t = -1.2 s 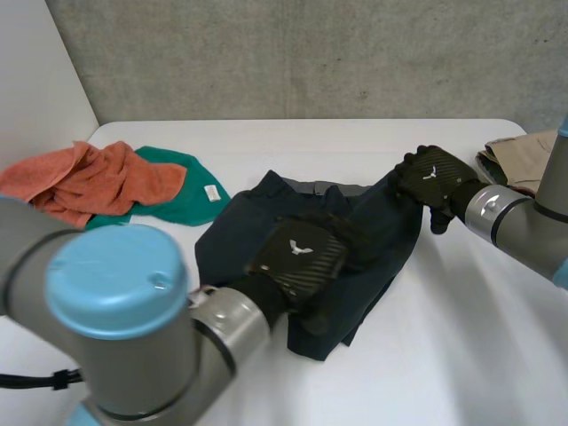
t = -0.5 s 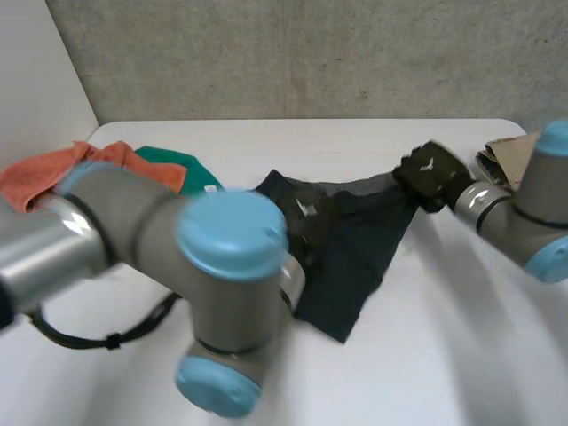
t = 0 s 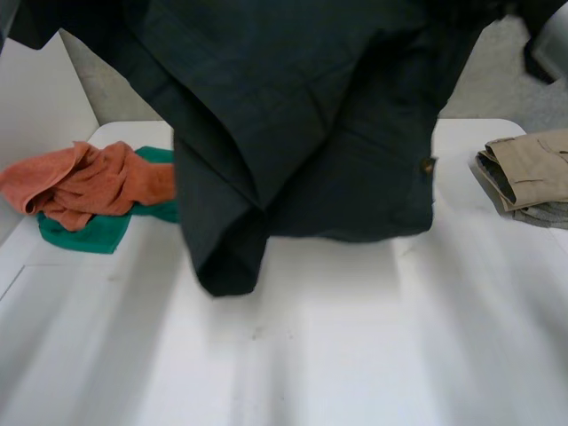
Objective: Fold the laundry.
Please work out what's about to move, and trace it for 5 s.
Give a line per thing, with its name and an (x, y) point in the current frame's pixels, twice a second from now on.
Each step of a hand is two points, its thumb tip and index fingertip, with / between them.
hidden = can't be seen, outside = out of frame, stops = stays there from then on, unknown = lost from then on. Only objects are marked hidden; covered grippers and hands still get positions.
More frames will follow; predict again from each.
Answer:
dark navy shorts: (284, 115) (270, 162) (257, 210) (254, 240) (268, 245) (282, 250) (288, 273) (290, 273) (264, 163) (300, 190) (309, 220)
left robot hand: outside outside outside (179, 276)/(200, 241) (181, 257)/(206, 226) (184, 238)/(212, 211) (182, 261)/(209, 193) (215, 325)/(248, 269) (70, 103)/(85, 71) (135, 78)/(150, 53) (161, 158)/(181, 129)
right robot hand: outside outside outside (335, 301)/(310, 257) (364, 268)/(341, 226) (394, 234)/(371, 195) (388, 267)/(365, 231) (390, 268)/(367, 231) (460, 143)/(436, 107) (434, 107)/(414, 79) (432, 156)/(409, 127)

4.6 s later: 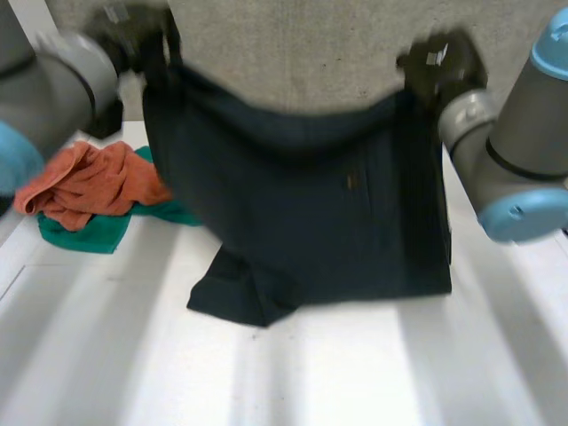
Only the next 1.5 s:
dark navy shorts: (311, 204) (308, 223) (306, 243) (304, 262)
left robot hand: (160, 84)/(176, 60) (161, 176)/(182, 146) (163, 268)/(189, 232) (165, 360)/(195, 318)
right robot hand: (423, 106)/(405, 80) (435, 168)/(411, 139) (446, 230)/(417, 198) (457, 291)/(422, 257)

